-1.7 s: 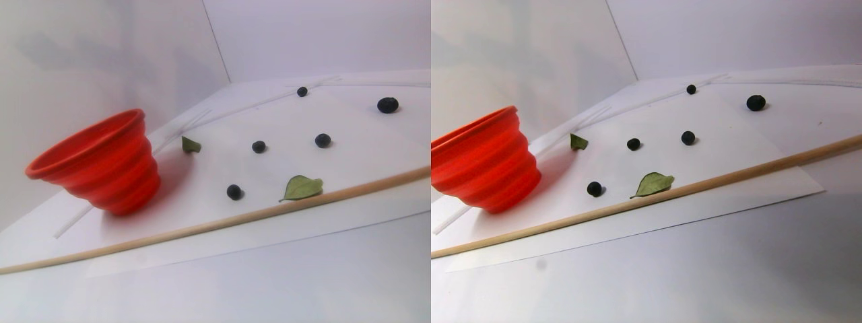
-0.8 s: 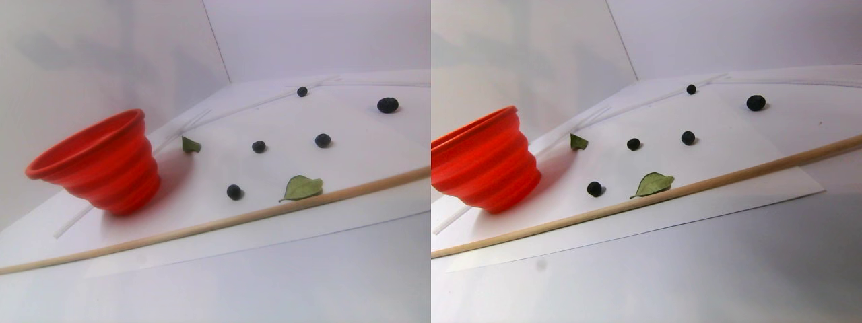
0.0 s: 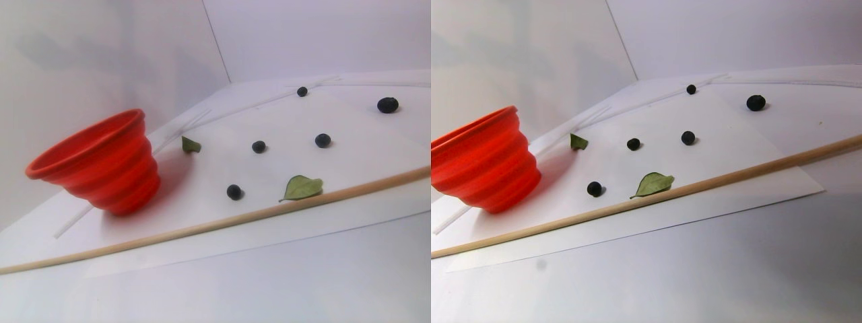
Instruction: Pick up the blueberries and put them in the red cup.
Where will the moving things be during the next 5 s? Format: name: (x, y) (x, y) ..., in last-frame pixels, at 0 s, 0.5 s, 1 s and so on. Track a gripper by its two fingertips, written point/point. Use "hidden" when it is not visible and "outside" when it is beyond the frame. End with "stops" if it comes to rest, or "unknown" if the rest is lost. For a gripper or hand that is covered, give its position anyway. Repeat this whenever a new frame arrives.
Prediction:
black gripper with pink fingertips: outside outside outside outside outside outside outside outside (207, 34)/(245, 30) (213, 53)/(249, 47) (224, 81)/(257, 72)

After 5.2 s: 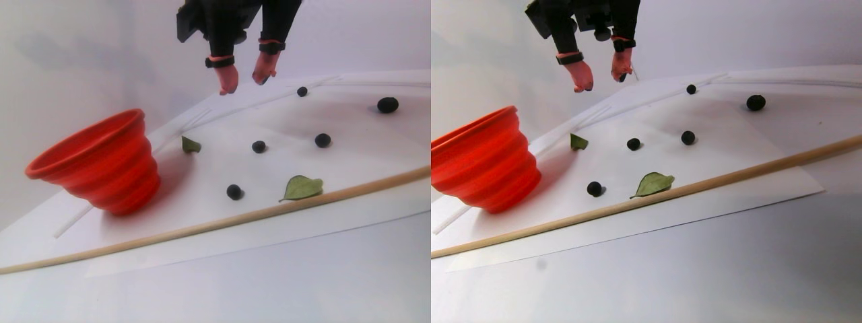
black gripper with pink fingertips: (229, 92)/(260, 82) (241, 111)/(269, 99) (249, 127)/(275, 114) (252, 139)/(276, 126) (250, 147)/(273, 134) (247, 151)/(268, 138) stops

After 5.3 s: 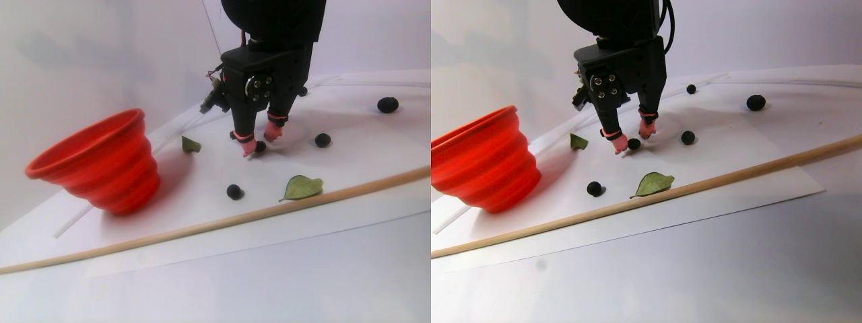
blueberry: (259, 147) (259, 147) (259, 146) (256, 143) (247, 136) (234, 127) (206, 111) (180, 100) (153, 86) (123, 74) (104, 81)
black gripper with pink fingertips: (250, 152)/(271, 139) (248, 152)/(268, 139) (249, 153)/(267, 140) (246, 150)/(263, 138) (236, 142)/(254, 132) (222, 132)/(241, 124) (194, 116)/(214, 110) (168, 103)/(189, 98) (140, 89)/(162, 86) (110, 75)/(133, 74) (89, 83)/(116, 82)

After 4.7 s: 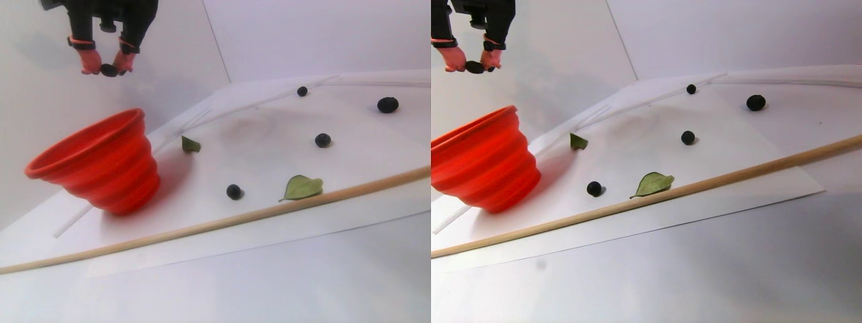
blueberry: (109, 70) (101, 89) hidden hidden hidden hidden hidden hidden hidden hidden hidden
black gripper with pink fingertips: (94, 71)/(120, 71) (85, 90)/(113, 89) (78, 102)/(114, 102) (93, 92)/(130, 92) (129, 88)/(160, 86) (159, 93)/(186, 89) (172, 107)/(200, 101) (180, 129)/(209, 120) (187, 149)/(217, 140) (196, 162)/(226, 152) (203, 171)/(232, 159)

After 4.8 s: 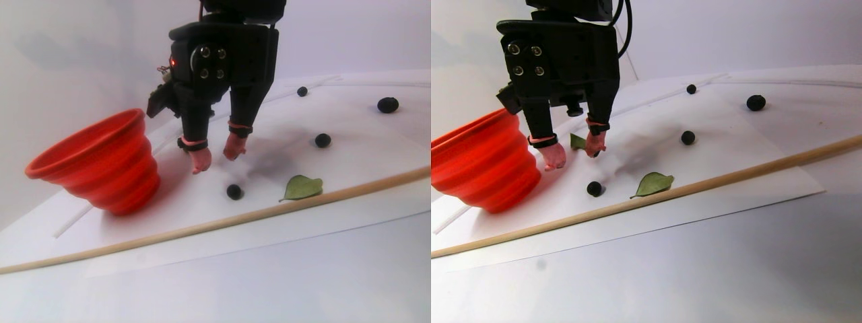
blueberry: (234, 192) (234, 192) (234, 192) (234, 192) (234, 192) (234, 192) (234, 192) (235, 192) (235, 191) (233, 186) (230, 169)
black gripper with pink fingertips: (202, 170)/(232, 157) (205, 174)/(233, 161) (208, 180)/(235, 166) (211, 188)/(239, 172) (212, 198)/(241, 181) (217, 206)/(244, 189) (218, 205)/(245, 188) (220, 203)/(245, 188) (224, 201)/(244, 187) (222, 195)/(241, 182) (220, 176)/(238, 165)

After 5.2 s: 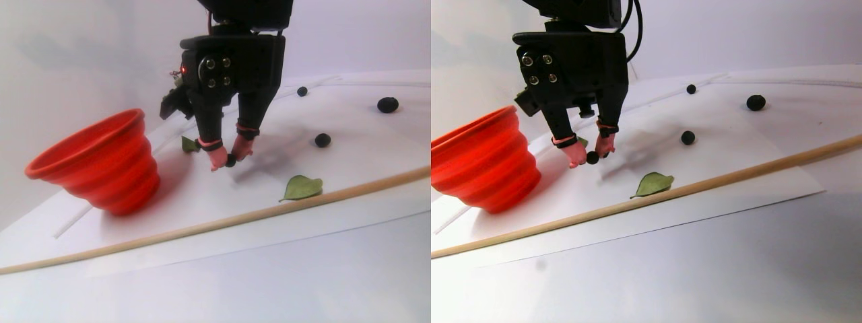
blueberry: (229, 160) (209, 139) (198, 114) (174, 100) (144, 90) (112, 86) (94, 101) hidden hidden hidden hidden
black gripper with pink fingertips: (220, 166)/(237, 156) (198, 144)/(220, 135) (186, 118)/(209, 113) (162, 104)/(185, 99) (128, 93)/(156, 90) (94, 86)/(127, 87) (77, 101)/(109, 101) (76, 103)/(115, 105) (76, 106)/(120, 110) (113, 98)/(152, 99) (157, 86)/(192, 84)

